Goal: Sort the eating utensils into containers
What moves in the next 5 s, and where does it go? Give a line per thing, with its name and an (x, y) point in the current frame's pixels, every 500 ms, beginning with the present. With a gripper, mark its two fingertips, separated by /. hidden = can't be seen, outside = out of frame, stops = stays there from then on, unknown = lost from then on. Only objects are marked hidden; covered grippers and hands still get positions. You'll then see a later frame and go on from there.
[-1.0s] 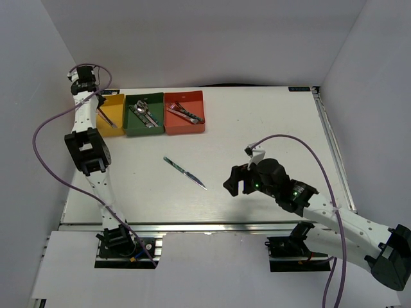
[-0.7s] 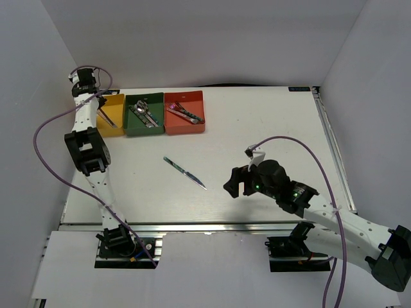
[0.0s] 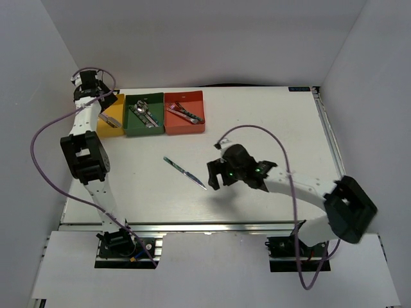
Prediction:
green-handled knife: (185, 173) (185, 174) (185, 174) (186, 183) (175, 181) (156, 156) (117, 116) (89, 90) (99, 105) (106, 117) (106, 117)
robot's left gripper: (96, 115)/(111, 103) (103, 130)/(123, 117) (122, 157)/(140, 147) (158, 164)/(166, 155) (163, 159)/(164, 159) (136, 129)/(137, 128) (76, 85)/(77, 83) (83, 90)/(85, 89) (81, 99)/(96, 87) (80, 90)/(98, 76) (95, 163)/(116, 150)
robot's right gripper: (209, 182)/(225, 174) (180, 176)/(191, 165) (177, 166)/(177, 166) (175, 173)/(176, 172) (168, 174)/(169, 173) (190, 170)/(207, 163) (219, 181)/(236, 174) (217, 188)/(234, 181) (215, 189)/(231, 182) (224, 174)/(244, 168) (256, 161)/(278, 159)

